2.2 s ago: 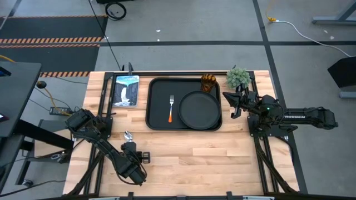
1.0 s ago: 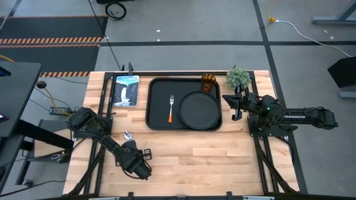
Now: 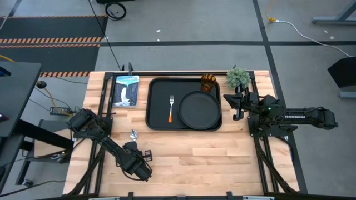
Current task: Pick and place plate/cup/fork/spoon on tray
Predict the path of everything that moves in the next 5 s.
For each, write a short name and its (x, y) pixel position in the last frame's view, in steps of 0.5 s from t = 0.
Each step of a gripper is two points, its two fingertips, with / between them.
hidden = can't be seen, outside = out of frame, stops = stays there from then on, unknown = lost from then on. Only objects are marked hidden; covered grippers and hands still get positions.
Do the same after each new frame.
spoon with orange handle: (133, 147) (133, 147) (136, 140) (145, 119) (160, 104) stops
robot's left gripper: (135, 159)/(137, 158) (134, 157)/(136, 157) (137, 151)/(139, 151) (143, 132)/(146, 132) (158, 114)/(160, 115) (160, 114)/(162, 114) (158, 114)/(163, 115) (161, 114)/(165, 117) (175, 112)/(178, 117) (173, 119)/(174, 125) (166, 124)/(165, 131)

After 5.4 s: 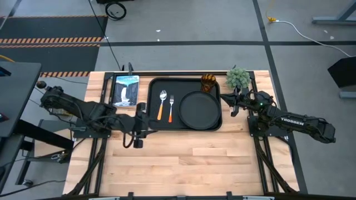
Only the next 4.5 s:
robot's left gripper: (159, 123)/(159, 130) (162, 124)/(162, 132) (147, 135)/(143, 143) (138, 134)/(135, 141) (137, 130)/(135, 136) (135, 130)/(133, 137) stops

